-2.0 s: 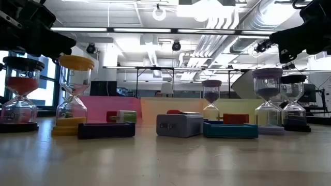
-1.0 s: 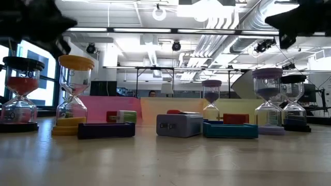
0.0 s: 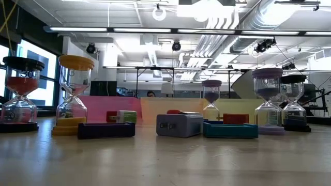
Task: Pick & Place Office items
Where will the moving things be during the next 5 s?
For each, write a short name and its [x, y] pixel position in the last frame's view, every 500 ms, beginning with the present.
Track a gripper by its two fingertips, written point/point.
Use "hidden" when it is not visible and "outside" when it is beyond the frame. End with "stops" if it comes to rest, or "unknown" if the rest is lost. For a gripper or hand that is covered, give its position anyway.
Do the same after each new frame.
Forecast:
robot's right gripper: outside outside [277, 12]/[287, 21] [268, 36]/[278, 41] [256, 50]/[266, 54] [270, 67]/[278, 67] [276, 82]/[284, 81] [274, 89]/[280, 88] [277, 97]/[282, 96] [274, 101]/[279, 100] [276, 101]/[278, 100]

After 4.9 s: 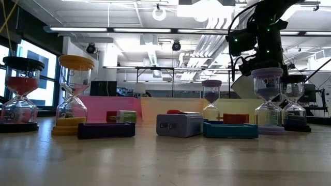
small green hourglass: [276, 104] [269, 83] [263, 61] [241, 58] [218, 76] hidden hidden hidden hidden hidden hidden
robot's right gripper: [276, 101]/[278, 100] [296, 95]/[297, 94] [279, 62]/[281, 62] [242, 52]/[244, 54] [216, 71]/[220, 71] [207, 91]/[211, 91] [204, 99]/[209, 99] [201, 101]/[208, 101] [201, 79]/[209, 79] [220, 22]/[227, 32] outside

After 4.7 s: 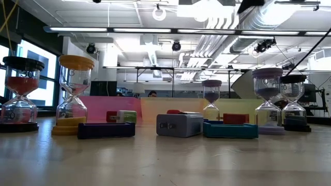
robot's right gripper: outside/[240, 13] outside outside [263, 10]/[275, 19] [251, 55]/[265, 60] [246, 79]/[255, 82] [244, 103]/[252, 101] [237, 107]/[245, 103] [235, 107]/[243, 104] [236, 114]/[244, 110] [237, 113]/[244, 109]

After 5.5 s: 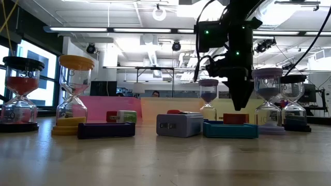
red wall charger: [236, 120] [236, 120] [236, 120] [236, 120] [236, 120] [237, 118] [240, 111] hidden hidden hidden hidden
robot's right gripper: [239, 109]/[244, 106] [237, 109]/[240, 106] [241, 115]/[244, 112] [241, 120]/[244, 116] [243, 123]/[245, 119] [243, 122]/[245, 120] [247, 113]/[250, 111] [235, 69]/[241, 73] outside outside outside

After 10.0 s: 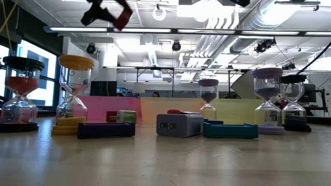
red wall charger: [123, 20] [106, 67] [104, 93] hidden hidden hidden hidden hidden hidden hidden hidden
robot's left gripper: [123, 29]/[131, 19] [105, 71]/[115, 68] [103, 98]/[113, 97] [102, 105]/[113, 104] [104, 104]/[119, 100] [119, 62]/[130, 50] [112, 0]/outside outside outside [42, 10]/outside [42, 35]/outside
robot's right gripper: outside outside/[212, 8] [205, 6]/[211, 22] [204, 8]/[211, 23] [204, 9]/[211, 23] [204, 9]/[211, 23] [205, 7]/[211, 22] [208, 1]/[213, 18] outside/[215, 11] outside/[208, 9] outside/[203, 20]

